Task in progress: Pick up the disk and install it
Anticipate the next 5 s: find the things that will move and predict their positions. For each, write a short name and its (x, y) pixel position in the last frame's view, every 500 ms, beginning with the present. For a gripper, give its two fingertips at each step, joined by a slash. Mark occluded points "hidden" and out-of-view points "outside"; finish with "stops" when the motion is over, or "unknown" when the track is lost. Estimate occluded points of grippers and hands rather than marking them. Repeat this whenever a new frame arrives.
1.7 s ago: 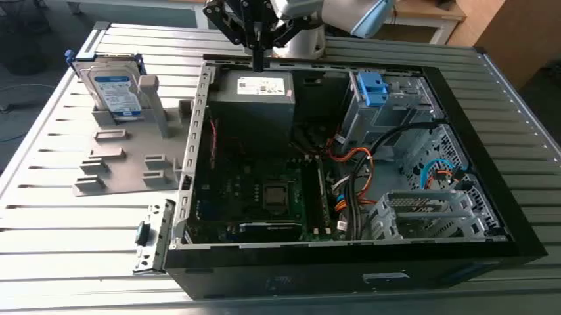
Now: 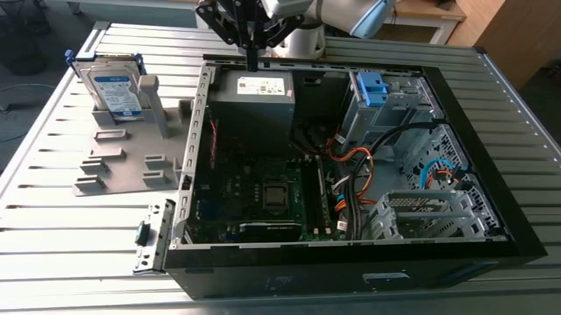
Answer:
gripper: (254, 67)/(253, 67) (251, 67)/(250, 67) (248, 67)/(248, 67) (246, 67)/(245, 67) (244, 67)/(244, 67) (242, 67)/(242, 67) (240, 67)/(240, 67) (238, 67)/(237, 67) (235, 67)/(235, 67) (232, 66)/(232, 66) (230, 66)/(229, 66)

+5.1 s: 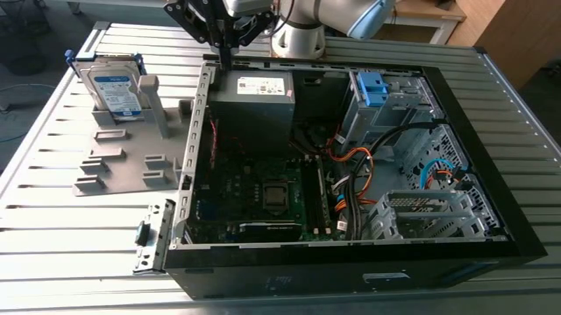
gripper: (229, 66)/(229, 66) (227, 66)/(226, 66) (224, 66)/(224, 66) (221, 66)/(221, 66) (218, 66)/(217, 66) (213, 66)/(213, 66) (211, 66)/(210, 66) (207, 65)/(207, 65) (204, 65)/(204, 65) (201, 65)/(201, 65) (199, 65)/(198, 65)

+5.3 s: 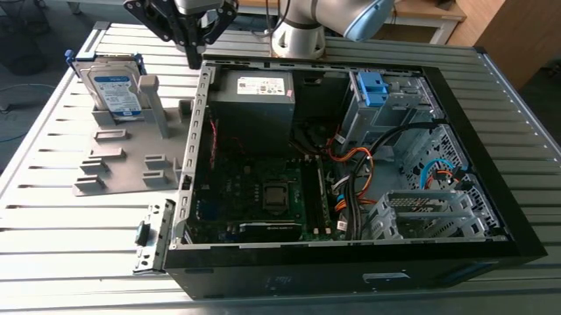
gripper: (198, 65)/(197, 65) (195, 65)/(195, 65) (193, 65)/(192, 65) (190, 65)/(189, 65) (187, 65)/(187, 64) (185, 64)/(184, 64) (182, 64)/(181, 64) (179, 64)/(178, 64) (176, 64)/(176, 64) stops

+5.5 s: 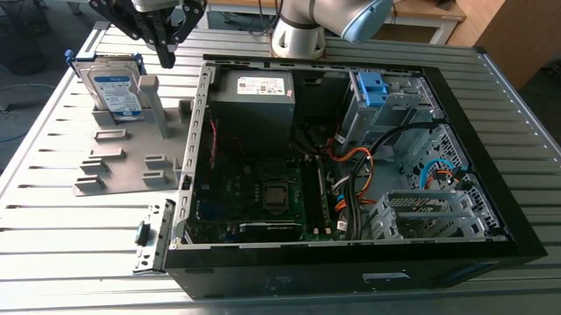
gripper: (171, 64)/(170, 64) (169, 64)/(169, 64) (167, 64)/(167, 64) (166, 64)/(166, 64) (164, 64)/(163, 64) (162, 63)/(162, 63) (160, 63)/(160, 63) (158, 63)/(158, 63) (156, 63)/(155, 63) (153, 63)/(152, 63) (150, 63)/(150, 63)

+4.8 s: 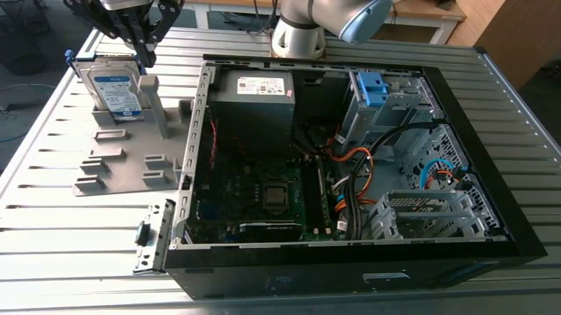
gripper: (151, 63)/(151, 63) (149, 63)/(148, 63) (145, 63)/(145, 63) (142, 63)/(141, 63) (139, 63)/(139, 63) (136, 62)/(136, 62) (134, 62)/(133, 62) (131, 62)/(131, 62) (128, 62)/(128, 62) (126, 62)/(125, 62) (123, 62)/(122, 62)

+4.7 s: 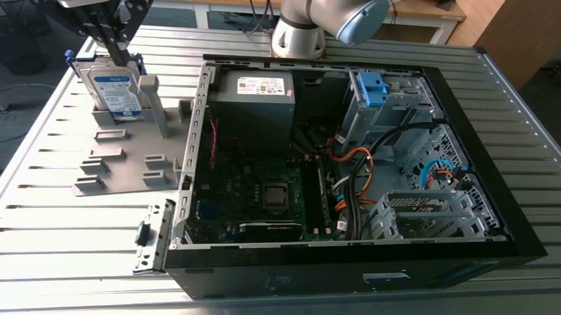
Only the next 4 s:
gripper: (124, 62)/(124, 62) (121, 62)/(121, 62) (119, 62)/(118, 62) (116, 62)/(115, 62) (112, 62)/(112, 61) (108, 61)/(107, 61) (102, 61)/(101, 61) (98, 61)/(97, 61) (98, 65)/(98, 65)

